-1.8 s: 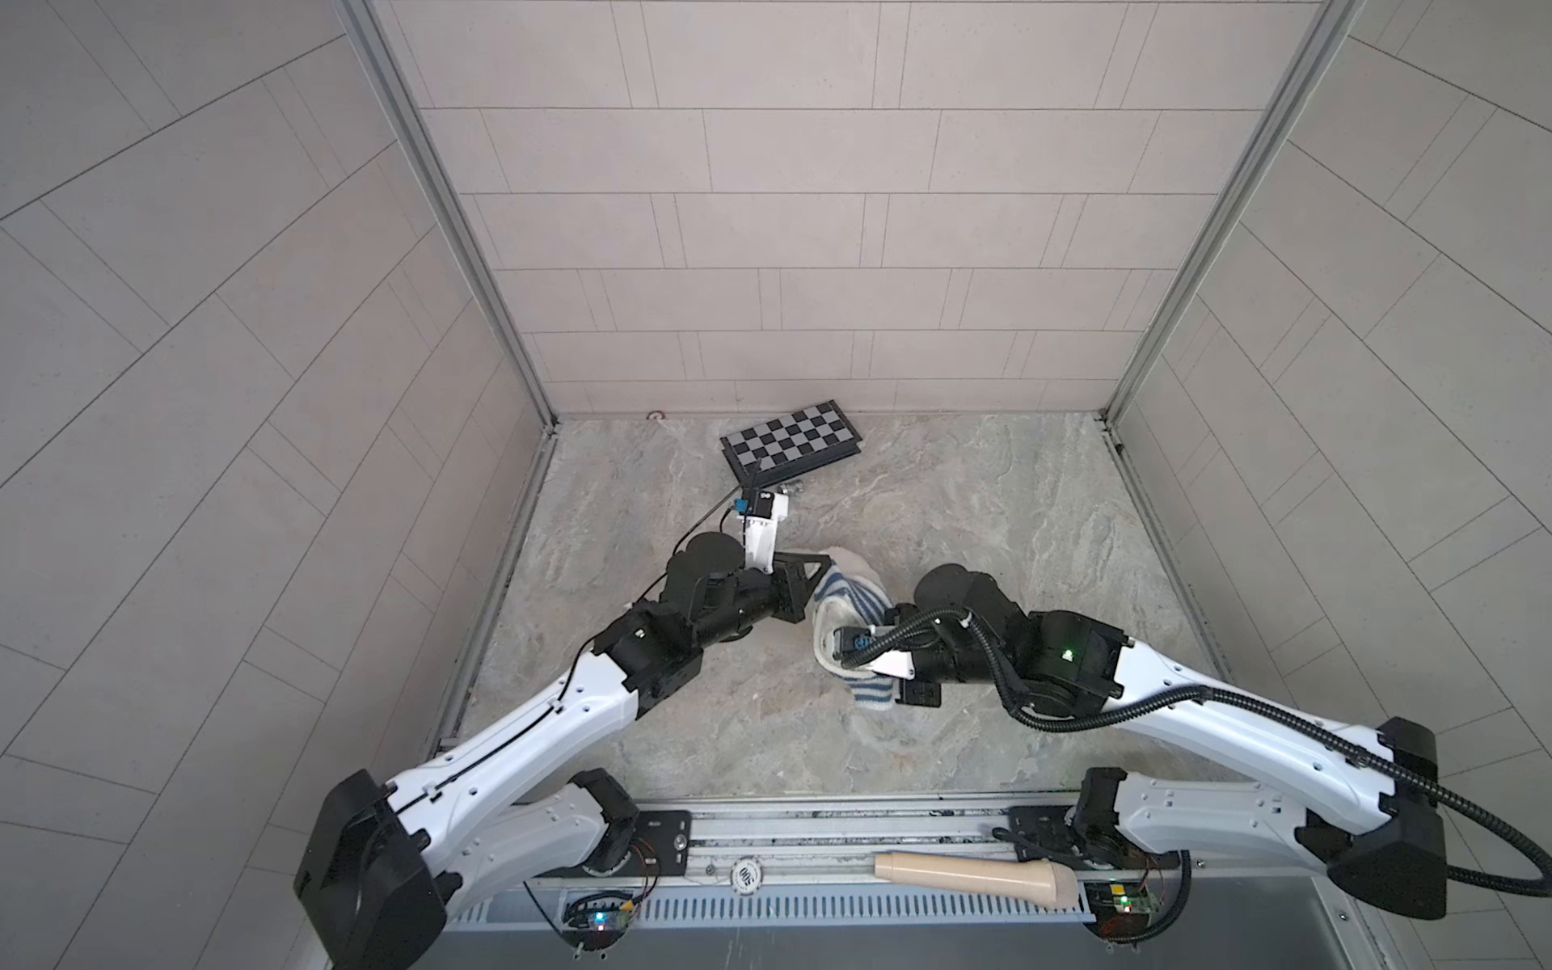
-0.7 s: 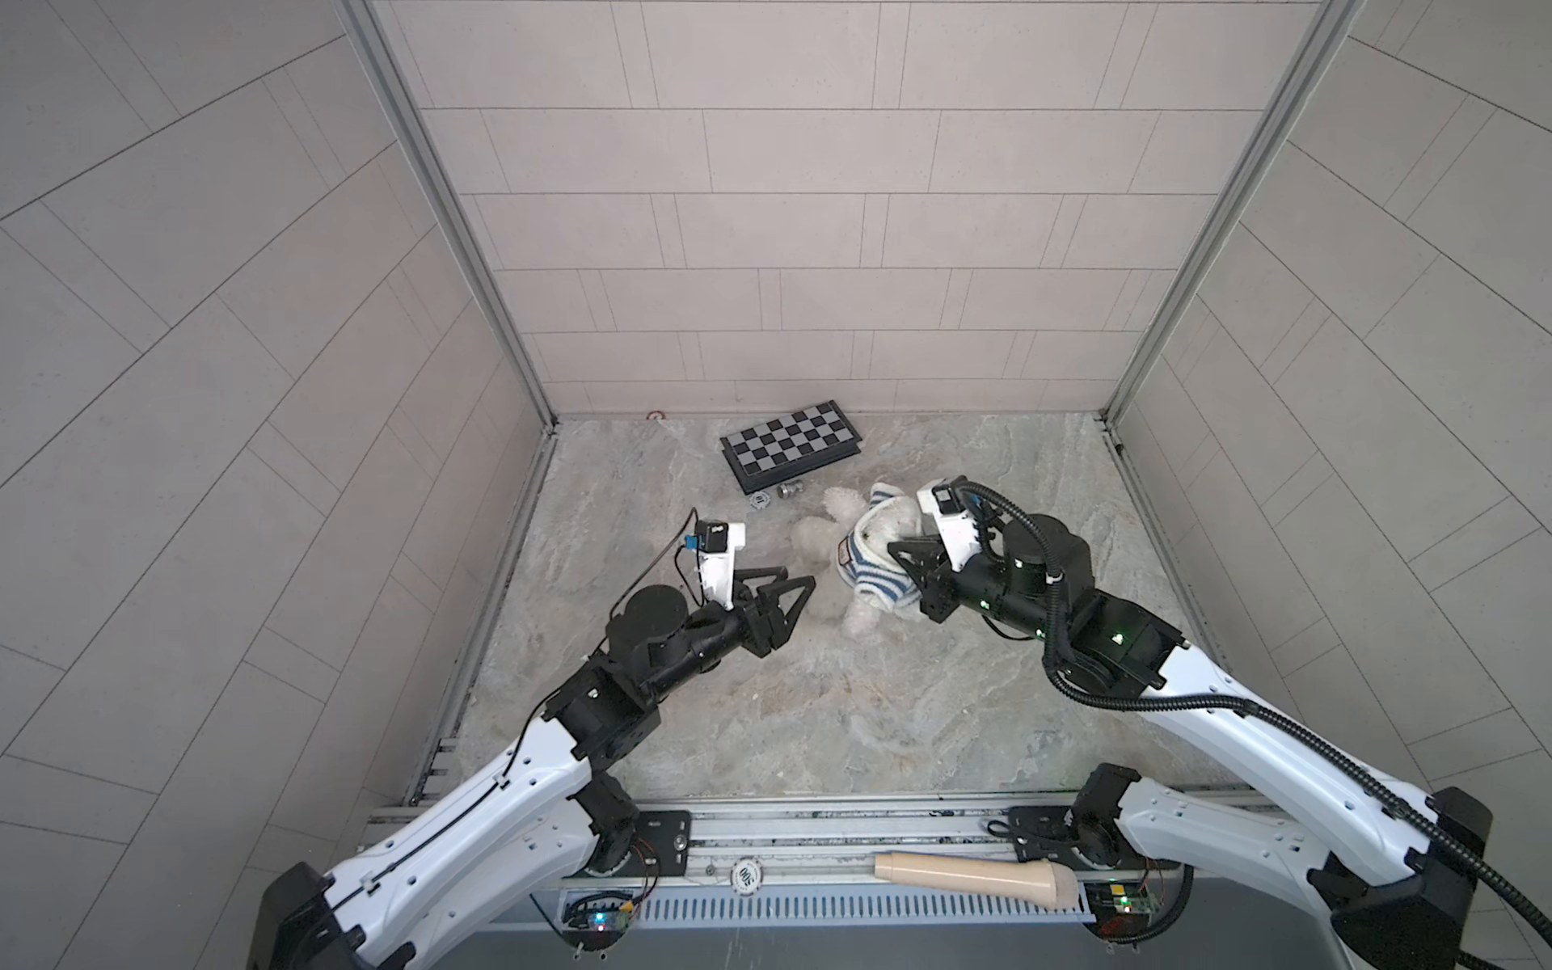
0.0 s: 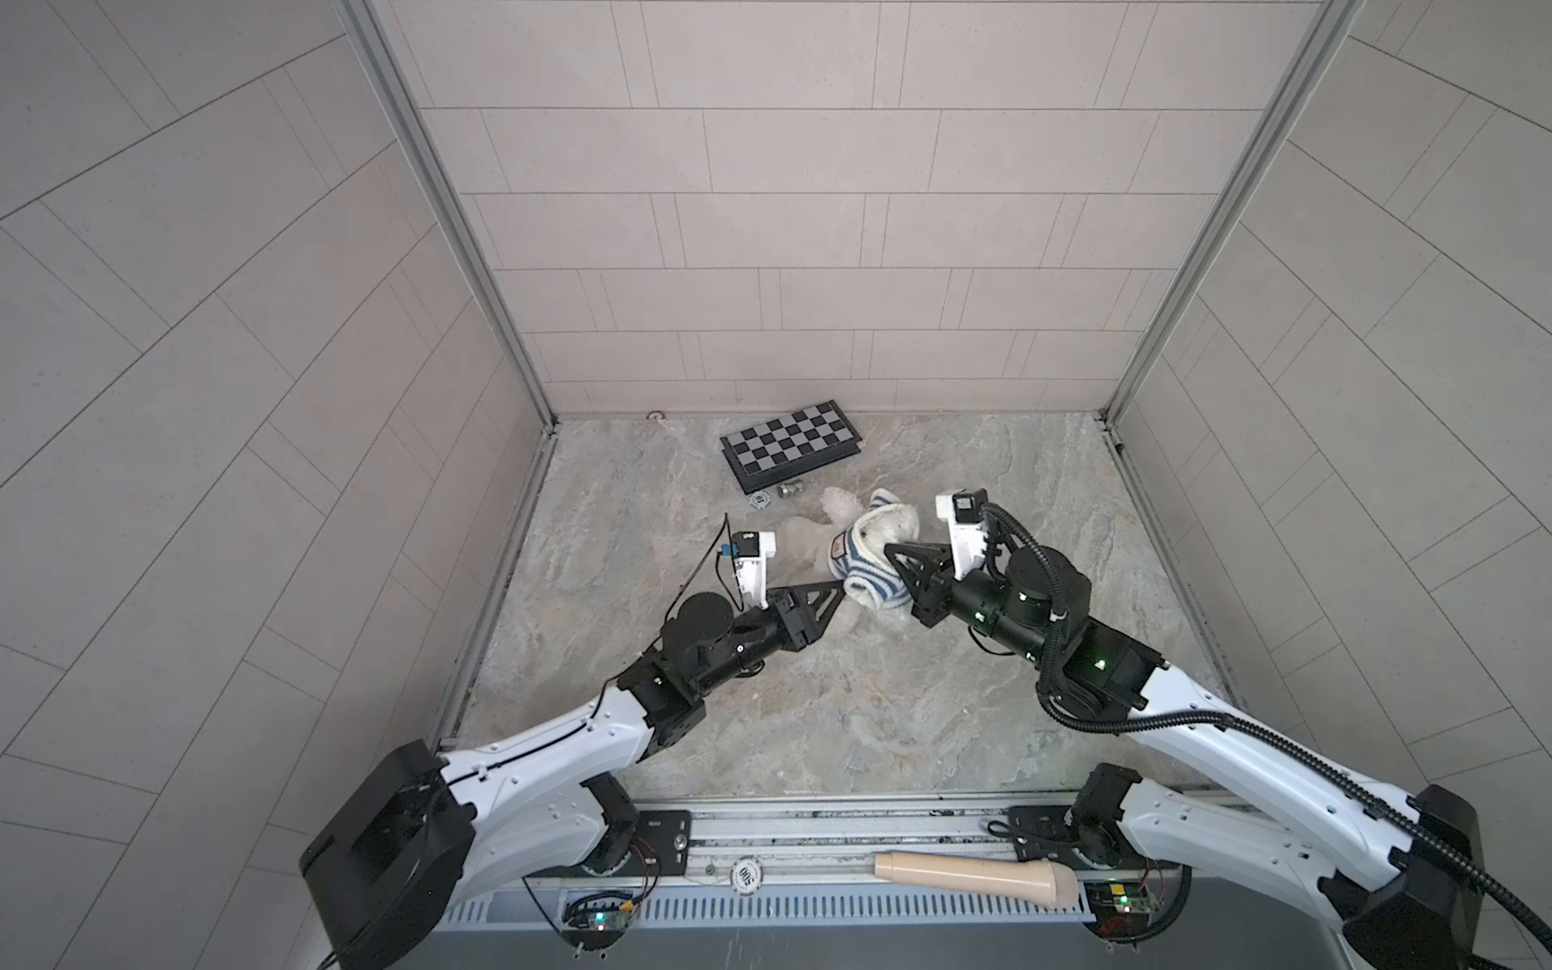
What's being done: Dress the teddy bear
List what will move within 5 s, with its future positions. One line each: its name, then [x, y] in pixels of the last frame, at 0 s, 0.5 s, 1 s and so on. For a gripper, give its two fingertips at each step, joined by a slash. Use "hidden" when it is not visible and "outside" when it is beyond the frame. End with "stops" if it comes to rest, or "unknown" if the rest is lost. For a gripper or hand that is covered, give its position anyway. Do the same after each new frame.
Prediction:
white teddy bear: [863, 553] [866, 553] [868, 558] [871, 555] [880, 546] [887, 544] [892, 540] [890, 540] [887, 542] [881, 549] [866, 558]
blue and white striped sweater: [868, 555] [873, 558] [885, 565] [892, 567] [897, 565] [899, 563] [900, 561] [900, 560] [894, 561] [891, 565] [879, 570]
left gripper: [839, 582]/[846, 589] [849, 572]/[858, 592] [868, 599]/[888, 616] [878, 623]/[895, 640] [871, 618]/[885, 633] [857, 603]/[868, 616] [848, 591]/[857, 605] [848, 595]/[858, 610] [840, 591]/[852, 605] [831, 604]/[844, 615] [812, 614]/[838, 629]
right gripper: [883, 543]/[888, 553] [885, 546]/[890, 555] [892, 553]/[897, 563] [897, 558]/[900, 567] [900, 555]/[902, 565] [903, 561]/[906, 568] [905, 559]/[907, 566] [912, 552]/[913, 559] [915, 550]/[915, 558] [912, 548]/[913, 556] [889, 551]/[891, 561]

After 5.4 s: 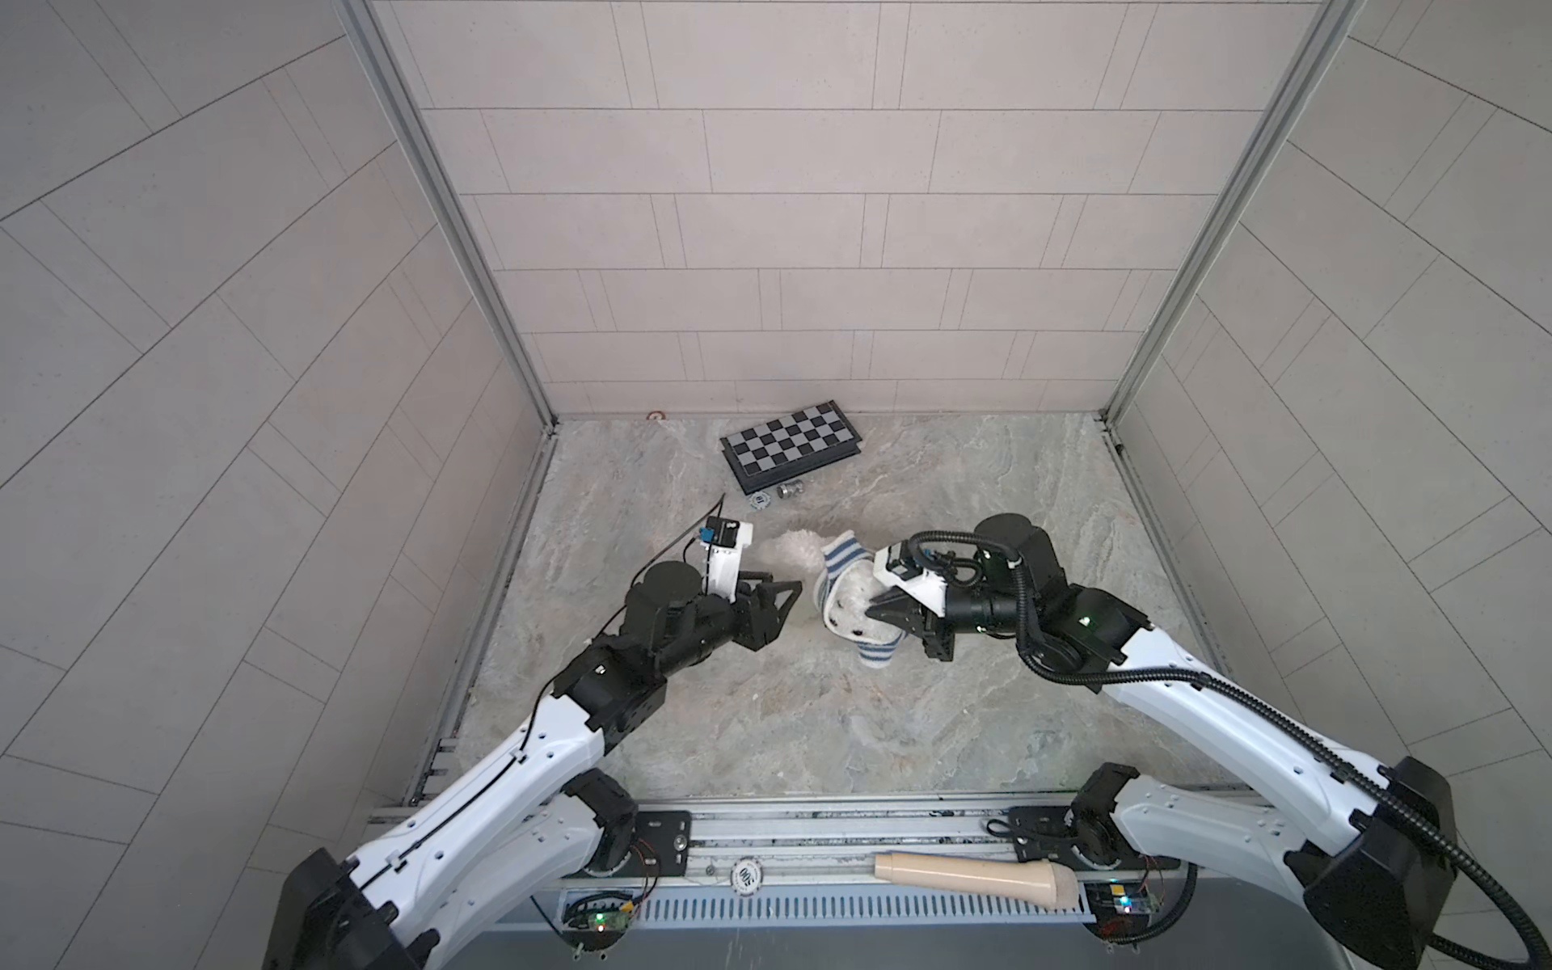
left gripper: [781, 580]/[803, 584] [803, 565]/[813, 572] [817, 576]/[821, 583] [812, 566]/[812, 575] [795, 563]/[795, 572] [786, 563]/[786, 575] [781, 575]/[781, 584] [796, 585]/[821, 635] [811, 586]/[840, 640] [825, 581]/[846, 614] [833, 575]/[847, 591]
right gripper: [866, 604]/[866, 614] [858, 632]/[862, 646] [854, 649]/[861, 664] [857, 648]/[863, 665] [856, 643]/[863, 660] [858, 643]/[866, 660] [858, 643]/[866, 660] [867, 615]/[873, 632] [869, 604]/[874, 621] stops

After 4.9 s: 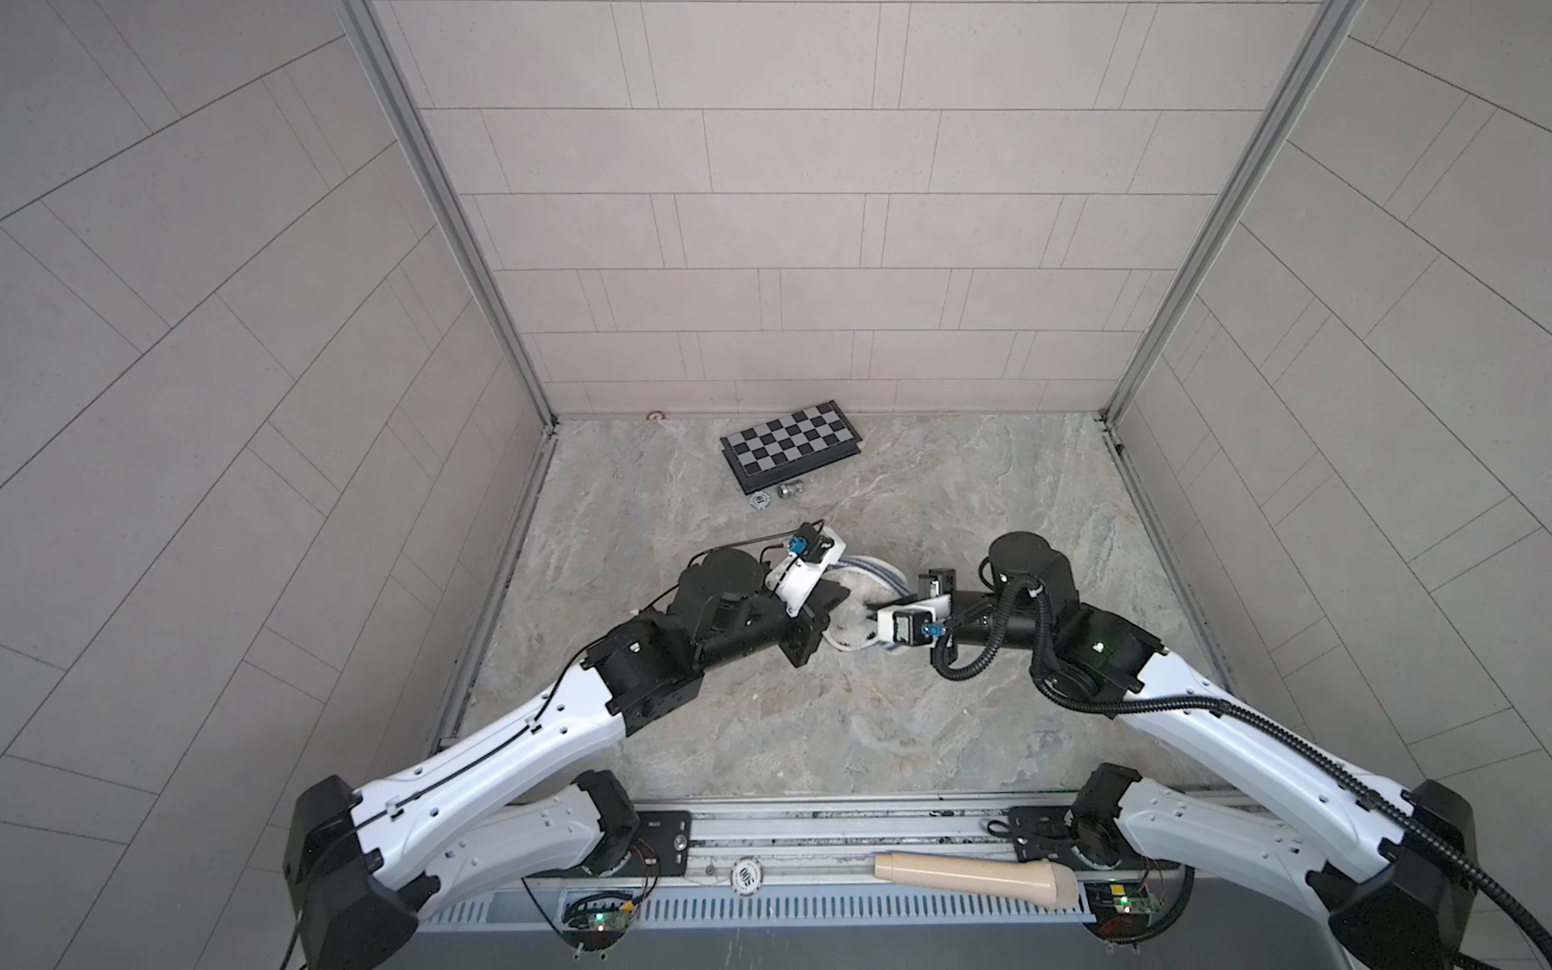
blue and white striped sweater: [868, 589] [857, 581] [849, 575] stops
left gripper: [837, 577]/[851, 594] [820, 568]/[832, 581] [808, 560]/[817, 570] [806, 563]/[818, 571] [806, 578]/[821, 586] [804, 607]/[824, 618] [826, 598]/[840, 612] [818, 596]/[828, 609] [813, 591]/[823, 603] [805, 593]/[816, 605] [795, 573]/[806, 583]
right gripper: [866, 606]/[871, 623] [879, 586]/[865, 623] [886, 570]/[859, 620] [881, 577]/[872, 607] [880, 582]/[885, 594] [874, 580]/[879, 590] [867, 576]/[872, 585] [866, 571]/[871, 582] [879, 566]/[880, 578] [877, 565]/[877, 577] [888, 567]/[879, 591]

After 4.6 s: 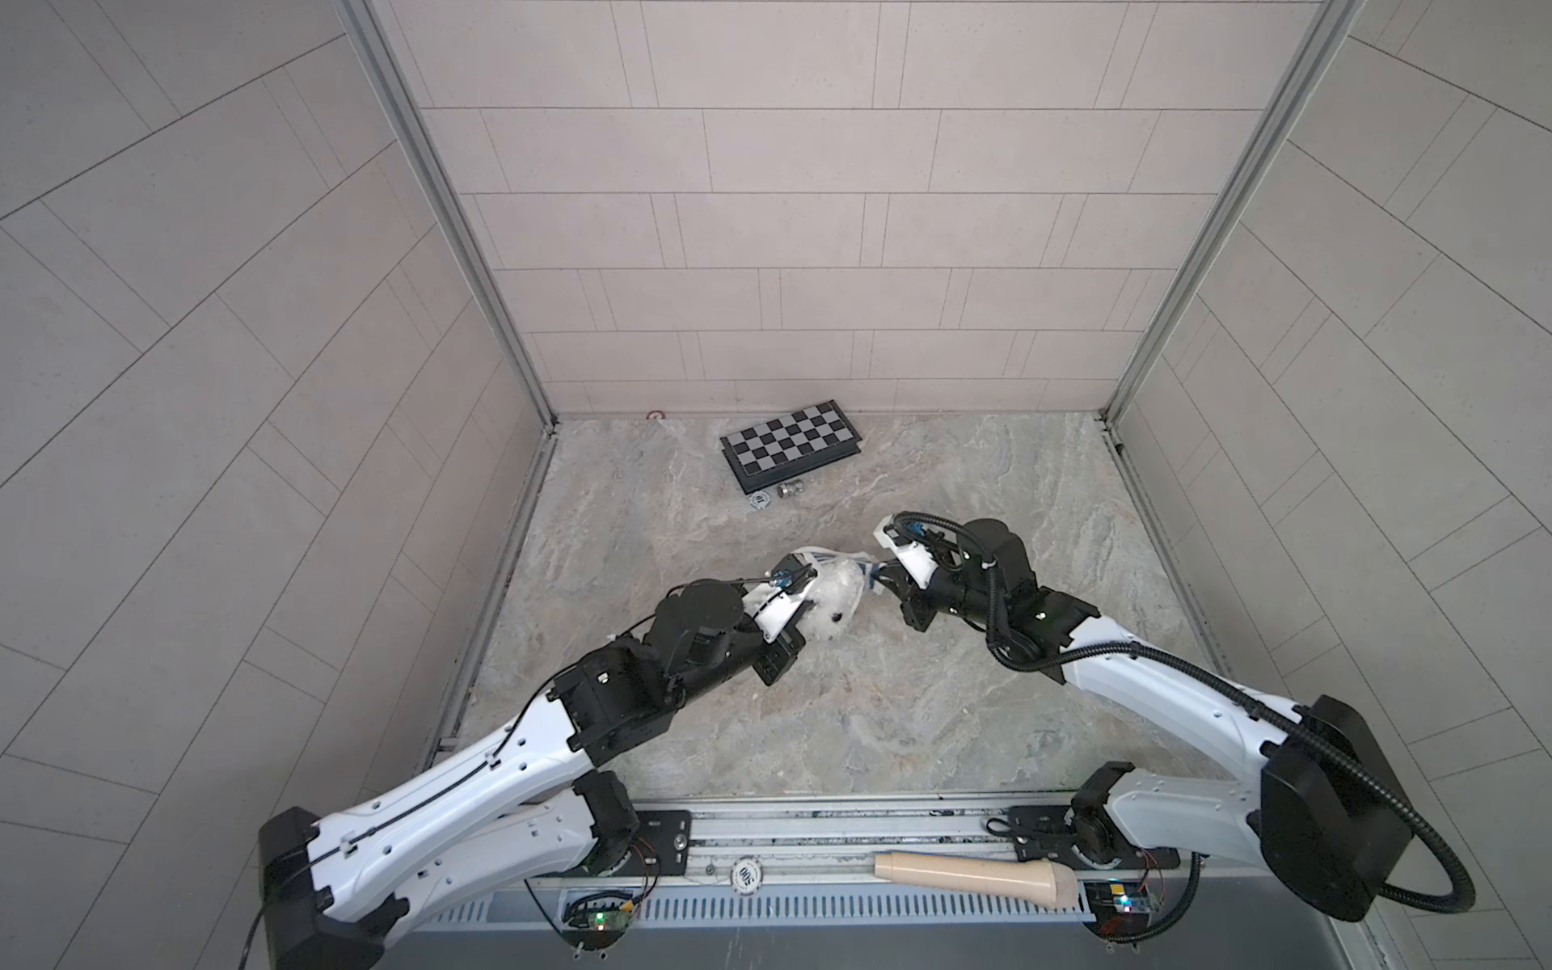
white teddy bear: [822, 594] [818, 582] [816, 571] [819, 563] [823, 556] [823, 553] [815, 557] [804, 566] [800, 582] stops
blue and white striped sweater: [839, 577] [836, 570] [834, 564] [832, 562] [830, 559] [827, 558] [815, 560] [806, 572] [799, 593] [792, 614] [787, 606]
left gripper: [803, 594]/[815, 606] [793, 567]/[804, 577] [788, 544]/[797, 551] [797, 536]/[804, 544] [806, 527]/[812, 536] [811, 523]/[816, 533] [804, 519]/[808, 529] [786, 513]/[792, 523] [778, 521]/[784, 530] [770, 529]/[777, 537] [763, 527]/[770, 535]
right gripper: [875, 565]/[875, 577] [892, 568]/[879, 595] [900, 571]/[880, 608] [879, 577]/[865, 606] [857, 582]/[850, 605] [843, 582]/[836, 602] [828, 588]/[821, 611] [820, 607]/[813, 636] [808, 634]/[805, 662] [795, 661]/[797, 688] [796, 666]/[797, 695]

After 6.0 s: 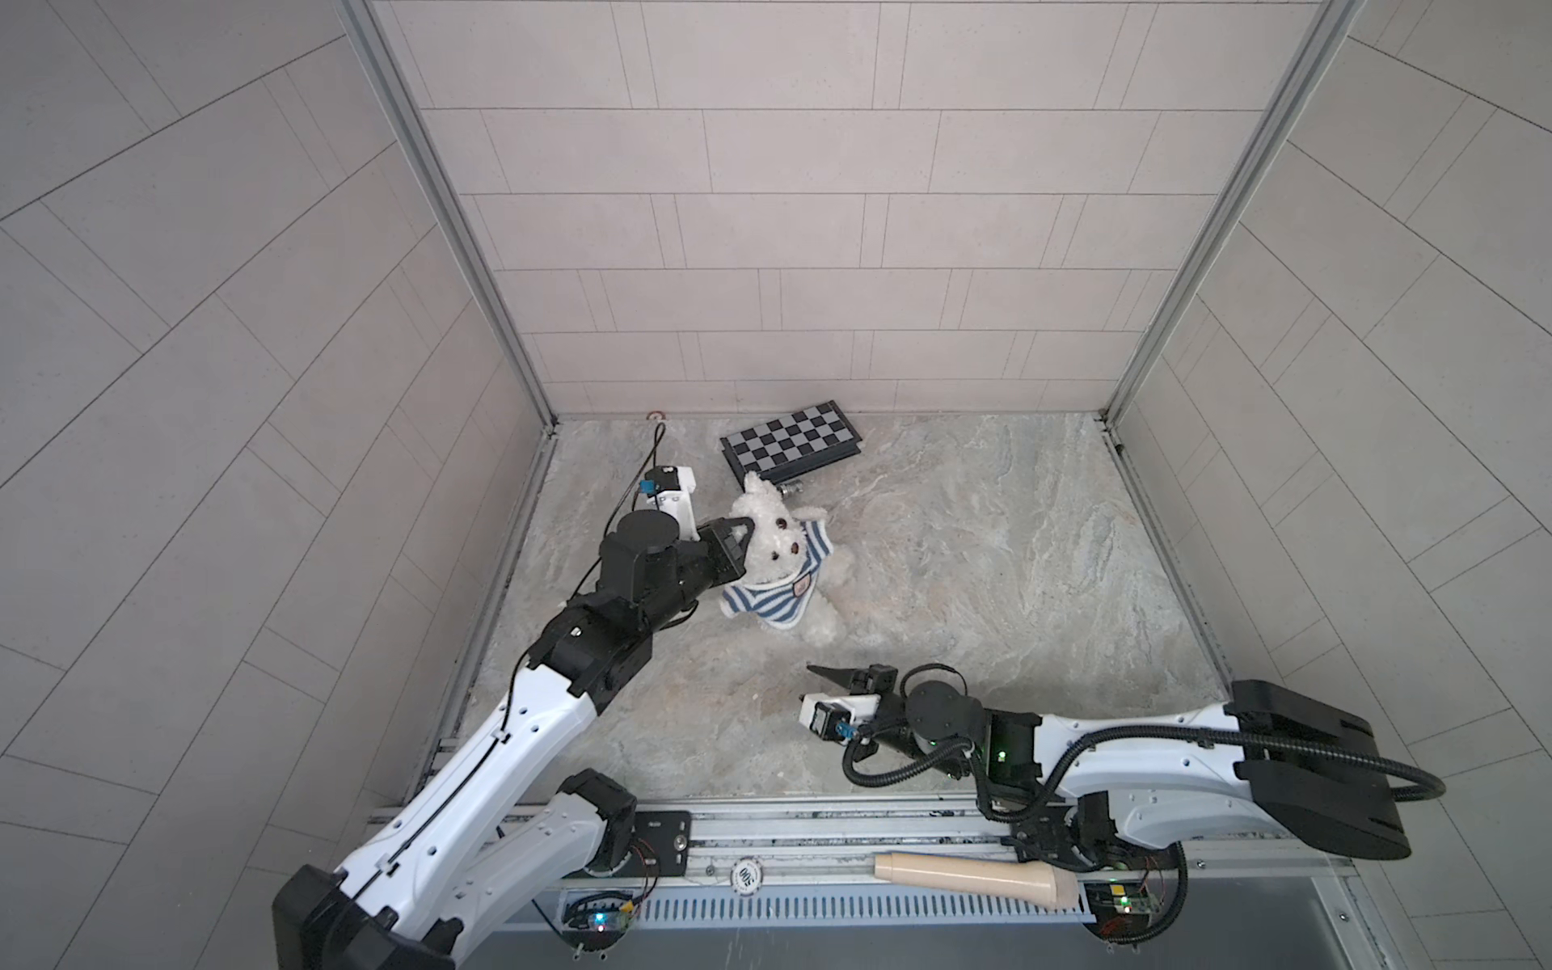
white teddy bear: [778, 553] [780, 546] [800, 569] [820, 596] [824, 603] stops
blue and white striped sweater: [778, 575] [765, 559] [795, 579] [820, 602] [817, 611] [815, 616] [817, 618] stops
left gripper: [749, 517]/[754, 526] [782, 536]/[796, 545] [839, 581]/[855, 592] [874, 595]/[887, 605] [840, 594]/[846, 613] [813, 608]/[813, 633] stops
right gripper: [805, 664]/[803, 698] [932, 585]/[905, 601] [988, 567]/[953, 573] [982, 589]/[948, 594] [940, 614]/[907, 624] [902, 629]/[875, 641] [892, 626]/[868, 638] [896, 620]/[880, 634] stops

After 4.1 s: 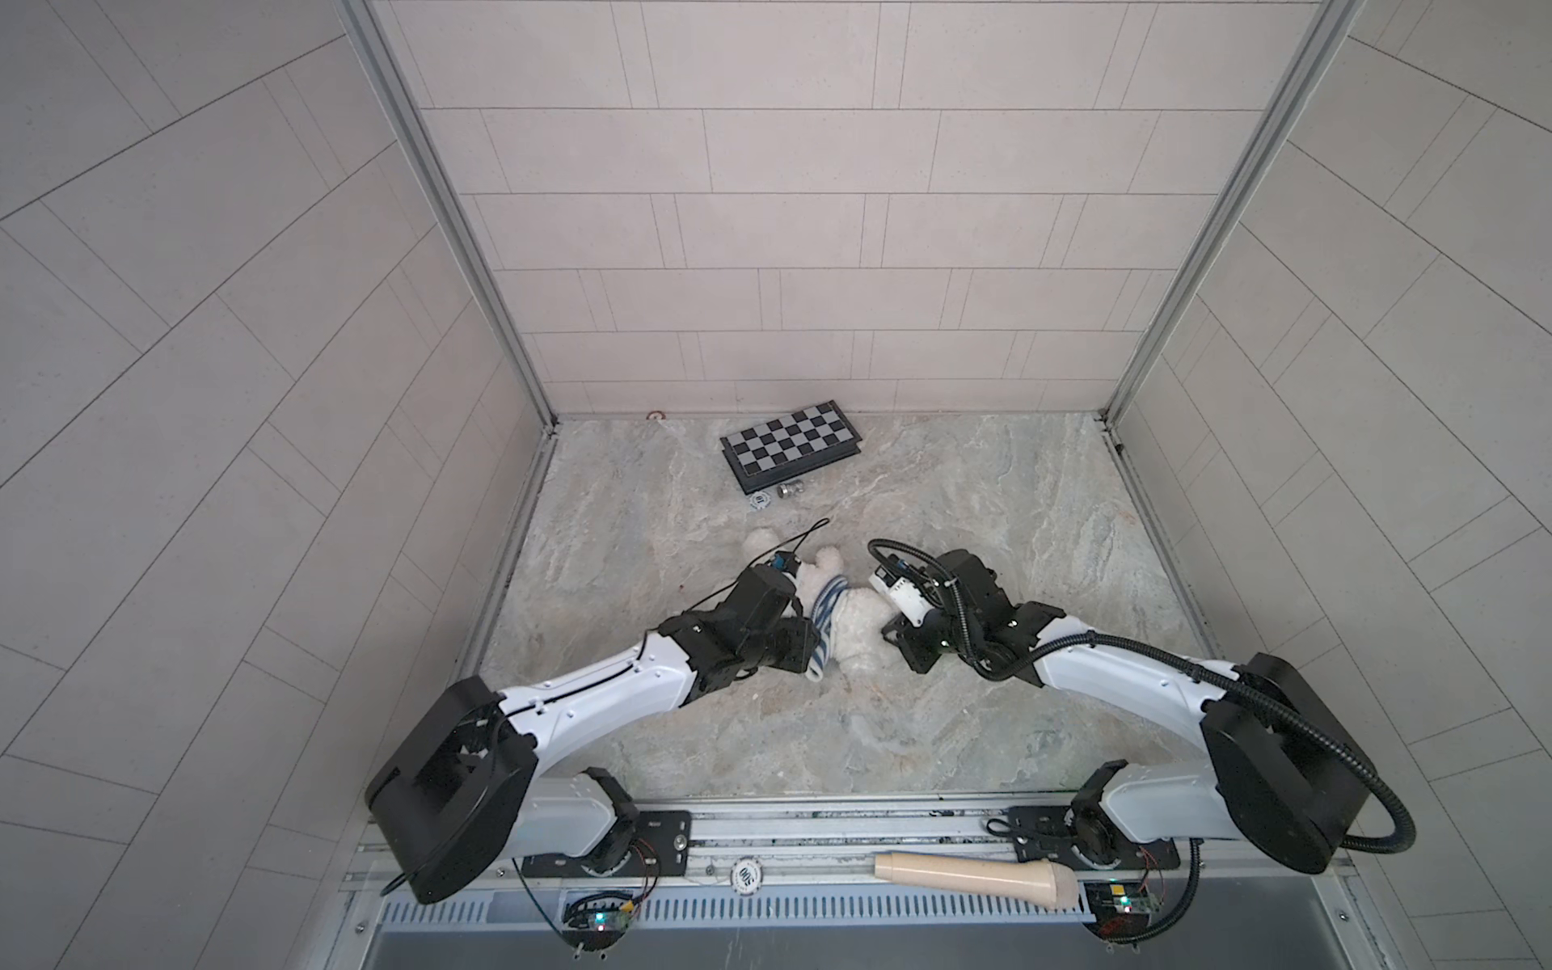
left gripper: [810, 628]/[812, 650] [815, 618]/[815, 645] [813, 615]/[813, 643] [812, 616]/[812, 643] [778, 597]/[778, 616] [764, 594]/[766, 611] [767, 594]/[768, 606] [797, 629]/[798, 641] [814, 667]/[818, 680] stops
right gripper: [895, 616]/[880, 633] [895, 616]/[880, 633] [897, 618]/[882, 635] [900, 618]/[885, 635] [897, 604]/[890, 643] [885, 626]/[883, 662] [878, 636]/[874, 674] [896, 611]/[892, 647] [902, 598]/[894, 635] [904, 603]/[892, 642] [904, 625]/[894, 660]

